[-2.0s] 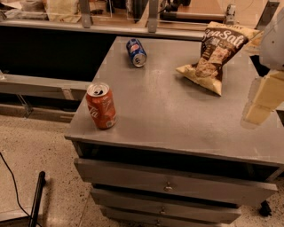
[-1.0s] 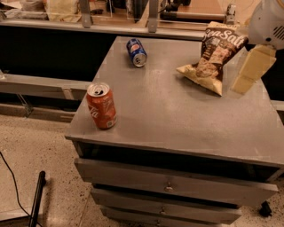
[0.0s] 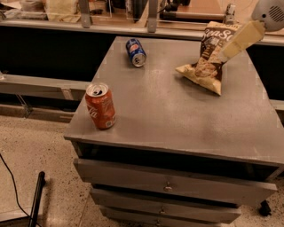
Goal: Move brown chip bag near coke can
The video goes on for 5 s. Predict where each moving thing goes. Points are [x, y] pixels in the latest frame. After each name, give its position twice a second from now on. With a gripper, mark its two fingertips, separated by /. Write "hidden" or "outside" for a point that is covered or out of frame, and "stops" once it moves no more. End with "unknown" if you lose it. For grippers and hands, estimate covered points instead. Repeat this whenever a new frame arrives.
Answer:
brown Sea Salt chip bag: [216, 57] [216, 57] [216, 57] [216, 57] [216, 57] [216, 57] [216, 57] [216, 57] [217, 57] [218, 55] [216, 46]
robot gripper with yellow fingers: [220, 59]/[219, 54] [211, 60]/[211, 55] [203, 61]/[204, 56] [206, 59]/[207, 54] [209, 57]/[210, 51] [206, 56]/[207, 51] [202, 55]/[205, 50] [204, 56]/[207, 51] [209, 58]/[210, 55] [212, 57]/[213, 54] [213, 48]/[214, 46]

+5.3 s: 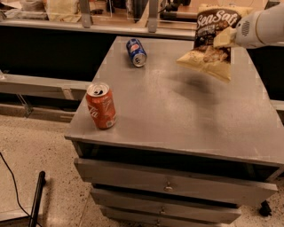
brown Sea Salt chip bag: [215, 41] [210, 32] [206, 32] [201, 39] [192, 44] [182, 49] [177, 51] [172, 55] [163, 63] [158, 76] [155, 86]
robot gripper with yellow fingers: [214, 43]/[214, 41] [210, 35]/[211, 33] [208, 35]/[209, 33] [203, 41]/[204, 39] [195, 45]/[196, 43] [186, 49]/[187, 47] [182, 51]/[183, 50] [177, 55]/[178, 53] [170, 64]/[171, 62] [166, 76]/[168, 73] [164, 85]/[166, 82]

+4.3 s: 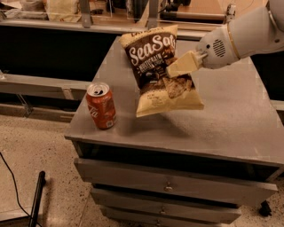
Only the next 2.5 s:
brown Sea Salt chip bag: [158, 72] [156, 82] [154, 90] [151, 96] stops
robot gripper with yellow fingers: [167, 73]/[168, 70] [165, 82]/[166, 79] [159, 89]/[162, 84] [151, 95]/[158, 89] [146, 98]/[155, 88] [165, 85]/[171, 77]

